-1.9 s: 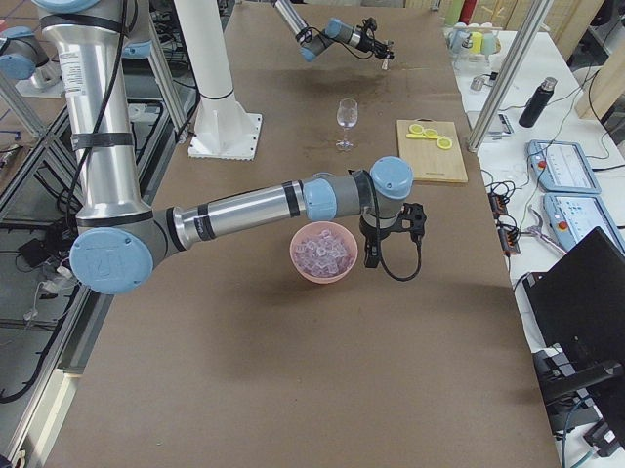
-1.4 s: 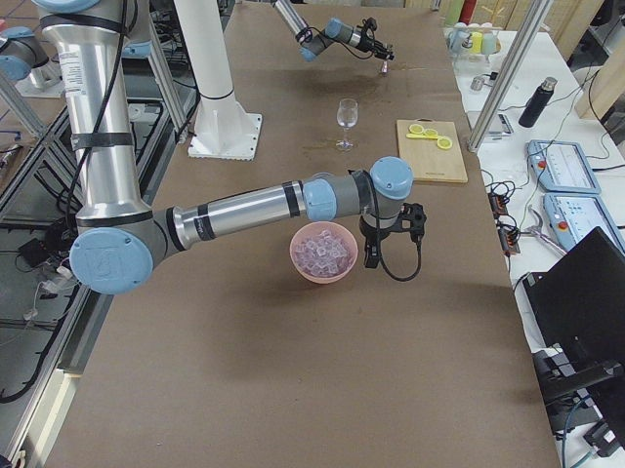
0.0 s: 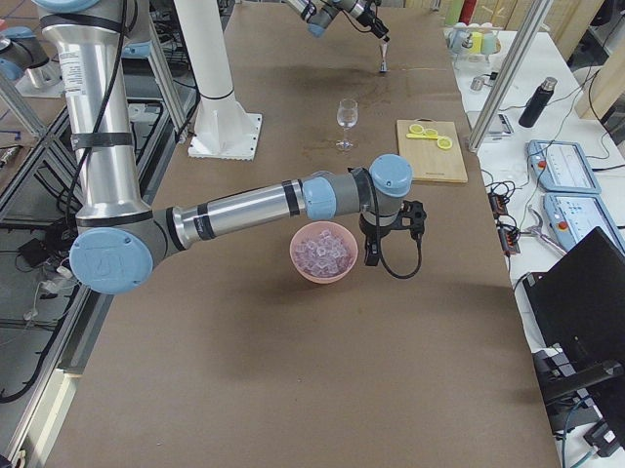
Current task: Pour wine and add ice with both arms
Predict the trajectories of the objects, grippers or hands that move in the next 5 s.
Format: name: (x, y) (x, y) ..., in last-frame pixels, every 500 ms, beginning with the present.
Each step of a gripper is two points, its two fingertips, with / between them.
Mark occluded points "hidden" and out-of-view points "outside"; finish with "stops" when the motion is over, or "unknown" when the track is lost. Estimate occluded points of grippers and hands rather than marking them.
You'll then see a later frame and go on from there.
robot's left gripper: (388, 36)/(389, 44) (389, 25)/(390, 32) stops
robot's right gripper: (369, 232)/(369, 262) (368, 230)/(369, 260) (369, 229)/(369, 259) (368, 224)/(368, 254) (354, 207)/(356, 233) (336, 214)/(340, 238) (322, 222)/(330, 246) (318, 230)/(328, 253) (319, 235)/(328, 255) (321, 243)/(327, 257) (324, 246)/(327, 252)

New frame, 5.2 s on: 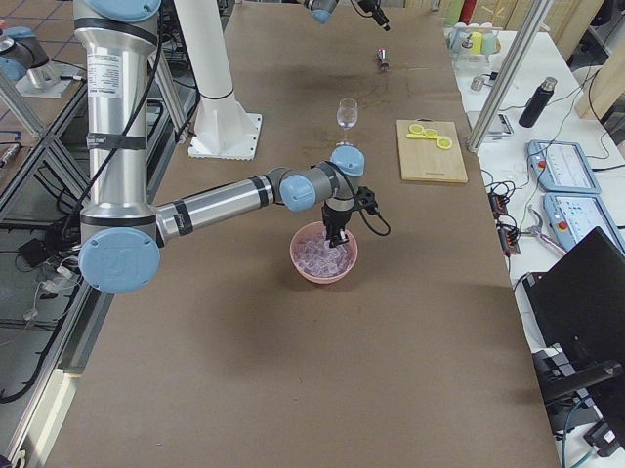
clear ice cube: (330, 244) (345, 213) (357, 179) (360, 139) (353, 120) (344, 106) (342, 99) (345, 101) (347, 106) (347, 116) (347, 121)
robot's left gripper: (388, 25)/(389, 32) (388, 23)/(388, 30) (395, 2)/(395, 8) outside outside outside outside outside outside outside outside
robot's right gripper: (329, 242)/(332, 248) (344, 216)/(347, 222) (362, 176)/(364, 182) (365, 135)/(366, 142) (355, 104)/(355, 110) (344, 100)/(344, 105) (344, 95)/(344, 100) (347, 97)/(347, 102) (350, 97)/(349, 104) (356, 88)/(354, 108) (363, 105)/(364, 125)

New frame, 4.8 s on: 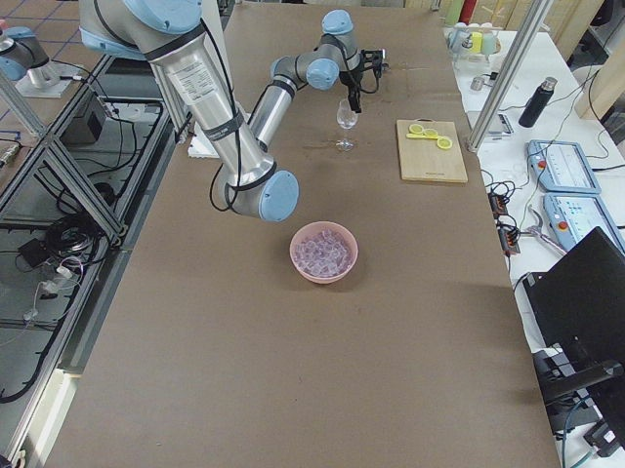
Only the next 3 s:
robot's right gripper: (359, 94)/(359, 114) (366, 128)/(370, 148) (376, 177)/(386, 198) (372, 228)/(381, 257) (361, 257)/(367, 288) (363, 279)/(368, 312) (367, 279)/(372, 312)

